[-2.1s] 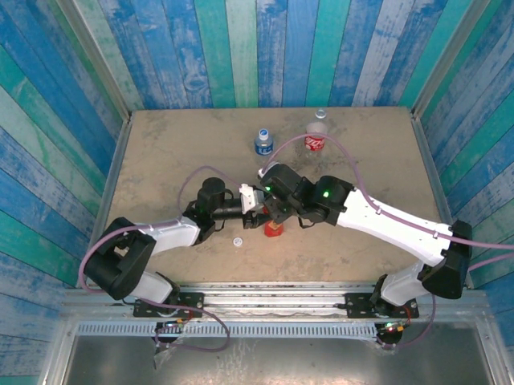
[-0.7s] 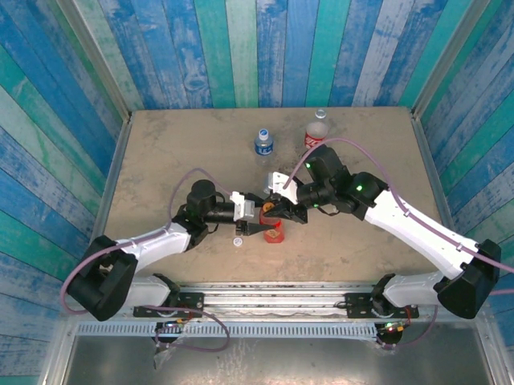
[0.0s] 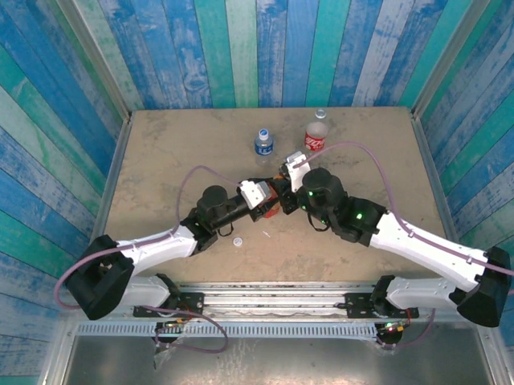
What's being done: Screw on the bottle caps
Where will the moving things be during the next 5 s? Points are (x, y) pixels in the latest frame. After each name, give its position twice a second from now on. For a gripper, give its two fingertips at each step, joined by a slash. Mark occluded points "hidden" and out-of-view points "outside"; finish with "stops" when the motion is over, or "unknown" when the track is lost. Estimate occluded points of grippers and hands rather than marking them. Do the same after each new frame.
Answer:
red-labelled bottle: (271, 198) (271, 208) (271, 195) (270, 182) (268, 176) (272, 198) (272, 203) (269, 202) (265, 200) (263, 201) (261, 203)
orange bottle cap: (278, 179) (275, 196) (274, 181) (271, 165) (268, 159) (275, 187) (275, 192) (276, 191) (278, 190) hidden hidden
robot's left gripper: (273, 179)/(282, 194) (276, 195)/(280, 213) (281, 211)/(280, 229) (269, 162)/(280, 175) (262, 154)/(272, 167) (279, 187)/(279, 205) (279, 184)/(279, 212) (278, 182)/(279, 206) (277, 186)/(278, 204) (273, 193)/(273, 210) (273, 194)/(273, 212)
robot's right gripper: (272, 181)/(280, 176) (273, 213)/(281, 192) (269, 219)/(270, 209) (266, 164)/(274, 158) (272, 172)/(285, 159) (269, 201)/(275, 181) (268, 195)/(270, 186) (270, 190)/(273, 181) (275, 204)/(282, 179) (276, 211)/(275, 192) (277, 206)/(276, 197)

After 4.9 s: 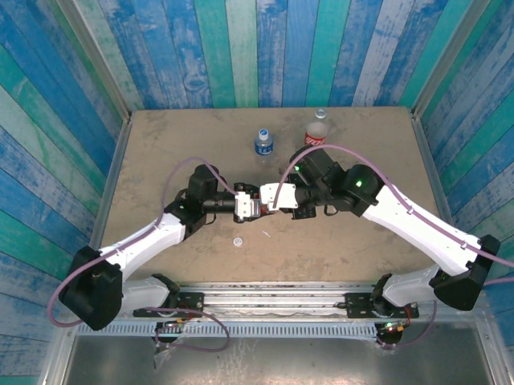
robot's left gripper: (273, 195)/(273, 212) (269, 184)/(272, 200) (268, 187)/(270, 204) (268, 191)/(269, 208) (268, 193)/(269, 210) (268, 193)/(270, 210) (267, 189)/(269, 205) stops
robot's right gripper: (277, 206)/(276, 197) (271, 196)/(276, 190) (277, 205)/(285, 190) (277, 211)/(278, 194) (274, 209)/(274, 194) (274, 205)/(274, 196) (269, 199)/(275, 195) (279, 208)/(283, 189) (275, 205)/(271, 191) (274, 202)/(271, 191) (270, 201)/(272, 191)

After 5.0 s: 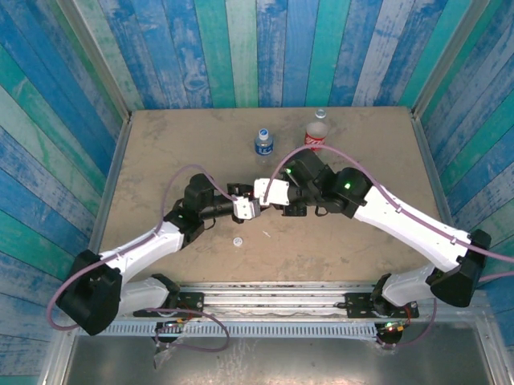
red-labelled bottle: (256, 200) (255, 200) (254, 200) (254, 200) (254, 200) (254, 199) (254, 197) (255, 197) (257, 197) (255, 194) (247, 180)
orange bottle cap: hidden (271, 193) hidden hidden hidden hidden (268, 188) (264, 187) (261, 186) (259, 181) (248, 162)
robot's left gripper: (267, 189)/(269, 205) (264, 188)/(266, 204) (264, 188)/(267, 204) (264, 188)/(267, 204) (264, 189)/(266, 205) (261, 187)/(264, 202) (263, 184)/(267, 201) (264, 183)/(267, 201) (266, 185)/(269, 203) (265, 180)/(270, 206) (239, 175)/(258, 197)
robot's right gripper: (271, 202)/(271, 192) (262, 204)/(274, 193) (274, 205)/(274, 190) (272, 203)/(271, 190) (271, 201)/(271, 192) (265, 196)/(271, 193) (270, 202)/(281, 187) (263, 206)/(269, 191) (260, 197)/(268, 181) (262, 191)/(266, 183) (268, 162)/(275, 156)

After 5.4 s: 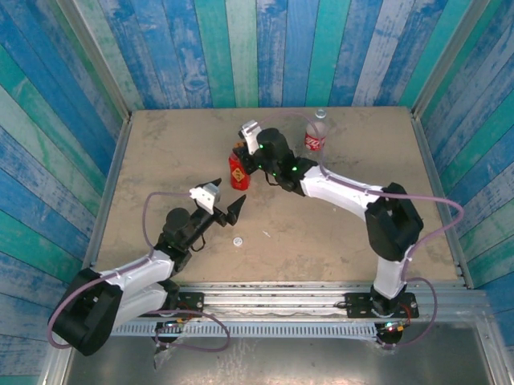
clear cola bottle: (316, 137) (316, 137) (316, 137) (316, 137) (314, 140) (307, 150) (272, 186) (255, 204) (256, 202) (256, 202) (254, 195)
robot's left gripper: (222, 181)/(244, 196) (223, 183)/(246, 199) (228, 185)/(249, 203) (232, 187)/(252, 206) (233, 187)/(252, 207) (234, 186)/(253, 207) (246, 181)/(262, 204) (251, 183)/(264, 203) (254, 183)/(264, 200) (254, 184)/(264, 199) (251, 178)/(262, 193)
robot's right gripper: (235, 150)/(242, 146) (227, 149)/(239, 140) (254, 126)/(279, 114) (307, 106)/(332, 100) (312, 110)/(324, 108) (308, 119)/(317, 116) (264, 170)/(268, 162) (249, 185)/(251, 176) (246, 184)/(248, 175) (248, 189)/(256, 170) (254, 244)/(257, 222)

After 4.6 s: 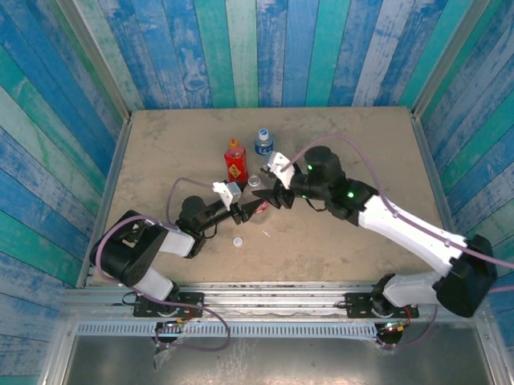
clear cola bottle: (256, 202) (253, 193) (248, 189) (245, 187) (245, 189) (248, 193) (251, 198) (255, 203) (257, 207) stops
white bottle cap: (238, 241) (238, 241) (238, 241) (238, 241) (244, 240) (267, 233) hidden hidden hidden hidden hidden
robot's left gripper: (253, 184)/(264, 199) (249, 176)/(261, 190) (241, 173)/(254, 185) (240, 172)/(253, 185) (241, 173)/(253, 187) (244, 176)/(255, 191) (253, 190)/(263, 207) stops
robot's right gripper: (253, 192)/(261, 172) (253, 252)/(255, 231) (244, 253)/(246, 237) (237, 248)/(238, 237) (241, 247)/(242, 239) (278, 233)/(282, 227) (304, 221)/(315, 217) (302, 213)/(315, 210) (302, 222)/(312, 219) stops

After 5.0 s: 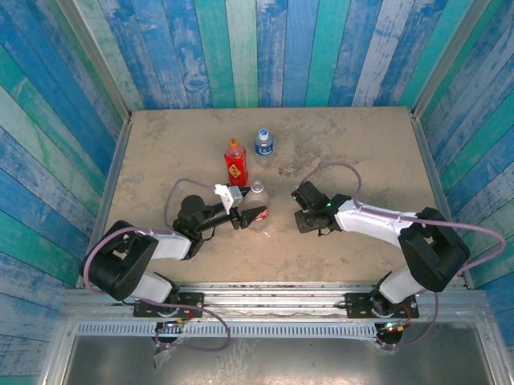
robot's right gripper: (303, 221)/(310, 219) (291, 202)/(298, 199) (270, 186)/(277, 181) (255, 182)/(261, 177) (254, 187)/(260, 181) stops

